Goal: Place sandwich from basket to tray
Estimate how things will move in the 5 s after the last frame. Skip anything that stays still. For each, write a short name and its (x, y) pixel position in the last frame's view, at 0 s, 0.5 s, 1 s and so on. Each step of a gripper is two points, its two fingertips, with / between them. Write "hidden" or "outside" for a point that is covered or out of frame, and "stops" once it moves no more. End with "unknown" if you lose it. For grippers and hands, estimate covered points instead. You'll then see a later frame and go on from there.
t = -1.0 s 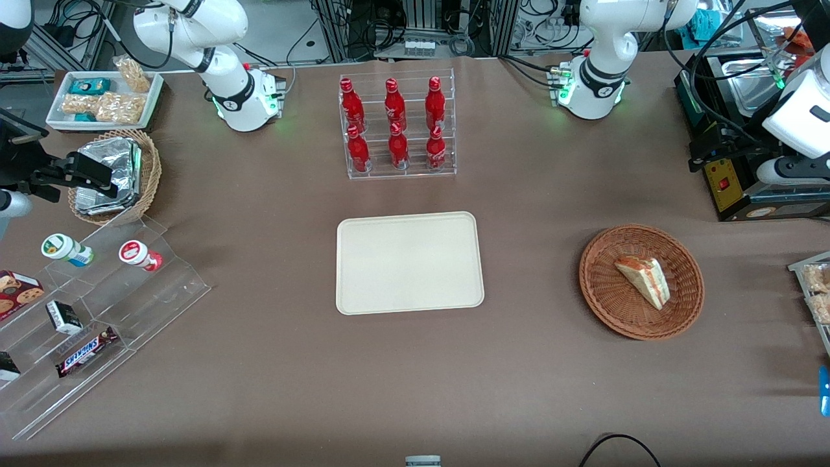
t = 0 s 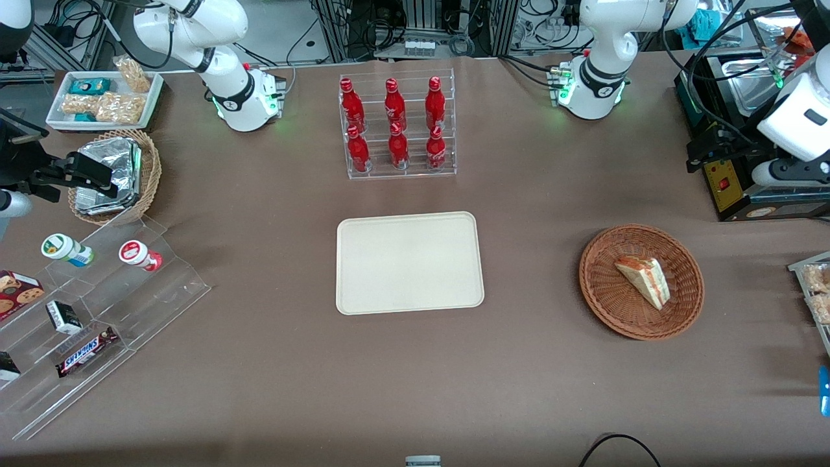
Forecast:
triangular sandwich: (646, 279) (646, 279) (646, 279) (646, 279) (646, 276) (647, 270) (562, 257) (450, 261) (406, 261) stops
gripper: (691, 168)/(746, 168) (659, 211)/(706, 211) (644, 249)/(684, 245) (643, 278)/(670, 256) (636, 278)/(656, 261) (647, 262)/(653, 258) (561, 242)/(567, 242) (451, 243)/(457, 242) (403, 248)/(408, 247) (398, 245)/(410, 244) (386, 238)/(422, 234)

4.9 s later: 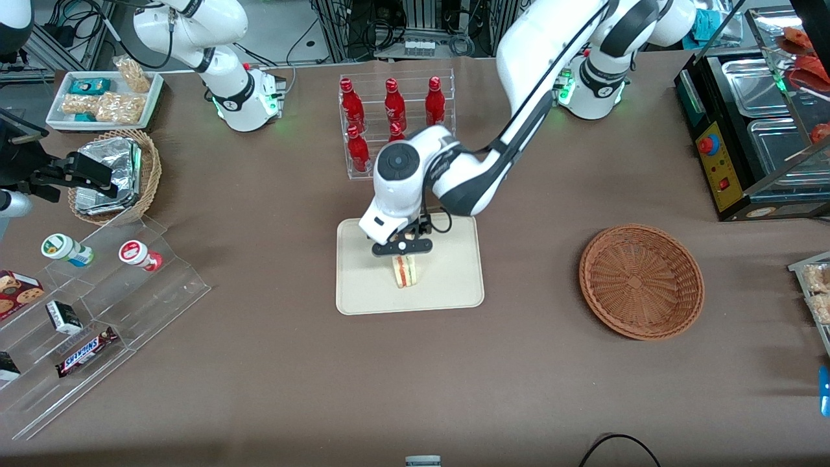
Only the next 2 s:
gripper: (383, 241)/(416, 237) (453, 244)/(492, 234) (536, 241)/(579, 235) (626, 197)/(674, 197) (703, 178)/(757, 177)

